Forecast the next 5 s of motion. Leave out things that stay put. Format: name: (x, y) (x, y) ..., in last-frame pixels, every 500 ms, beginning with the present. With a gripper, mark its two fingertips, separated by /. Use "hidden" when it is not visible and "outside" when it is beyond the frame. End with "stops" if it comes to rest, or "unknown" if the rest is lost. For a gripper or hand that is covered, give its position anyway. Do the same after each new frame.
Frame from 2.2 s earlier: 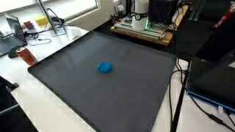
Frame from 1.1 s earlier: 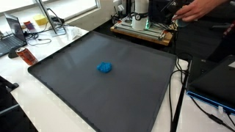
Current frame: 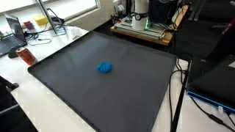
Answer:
teal scoop with black grip block: (164, 0) hidden hidden hidden hidden hidden hidden (123, 15) (117, 16) (112, 23) (108, 40)
gripper: outside outside outside outside outside outside outside outside outside outside (103, 30)/(111, 31)

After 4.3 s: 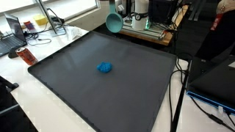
teal scoop with black grip block: (114, 17) (109, 34) (105, 51) (102, 63) (102, 63) (100, 61) (94, 58) (88, 58) (85, 59) (89, 58) (90, 58)
gripper: outside (103, 19)/(113, 20) (100, 44)/(107, 46) (96, 51)/(102, 54) (97, 51)/(102, 54) (94, 48)/(99, 51) (87, 46)/(91, 48) (79, 48)/(82, 49) (76, 49)/(80, 50) (80, 49)/(84, 50) (81, 50)/(84, 50)

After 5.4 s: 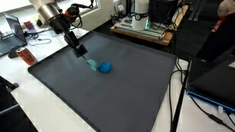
teal scoop with black grip block: (89, 61) (89, 61) (89, 63) (88, 65) (86, 64) (84, 62) (86, 60) (92, 59) (94, 60) (95, 62) (96, 63)
gripper: (80, 53)/(82, 53) (81, 54)/(82, 53) (81, 57)/(81, 55) (81, 60)/(81, 58) (80, 61)/(80, 58) (76, 57)/(76, 53) (78, 53)/(80, 51) (83, 51)/(87, 49) (86, 50)/(91, 50) (88, 52)/(94, 54) (90, 52)/(96, 55)

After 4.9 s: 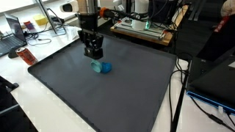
teal scoop with black grip block: (96, 63) (95, 63) (96, 63) (97, 64) (99, 65) (99, 66) (99, 67) (99, 69) (99, 69) (98, 66) (102, 62)
gripper: (89, 52)/(95, 55) (89, 52)/(95, 54) (92, 51)/(100, 55) (96, 50)/(103, 54) (97, 54)/(104, 59) (98, 58)/(105, 63) (99, 60)/(106, 66) (102, 63)/(108, 68) (103, 64)/(109, 70) (97, 57)/(104, 63) (98, 52)/(107, 56)

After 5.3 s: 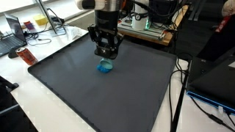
teal scoop with black grip block: (106, 60) (104, 59) (103, 57) (102, 57) (102, 59) (102, 60) (101, 60) stops
gripper: (101, 50)/(109, 54) (99, 46)/(108, 48) (96, 46)/(104, 46) (95, 47)/(102, 47) (96, 48)/(102, 48) (96, 50)/(102, 50) (94, 50)/(101, 51) (94, 51)/(100, 51) stops

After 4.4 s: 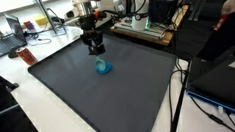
teal scoop with black grip block: (99, 61) (100, 61) (100, 61) (100, 61) (100, 60) (100, 60) (100, 60) (100, 60) (99, 59) (97, 57) (95, 55)
gripper: (93, 51)/(99, 52) (93, 51)/(99, 51) (93, 51)/(99, 51) (93, 51)/(99, 50) (92, 51)/(99, 50) (92, 51)/(98, 49) (92, 51)/(98, 50) (92, 52)/(98, 50) (92, 50)/(98, 48) (91, 45)/(98, 43) (87, 45)/(95, 44)

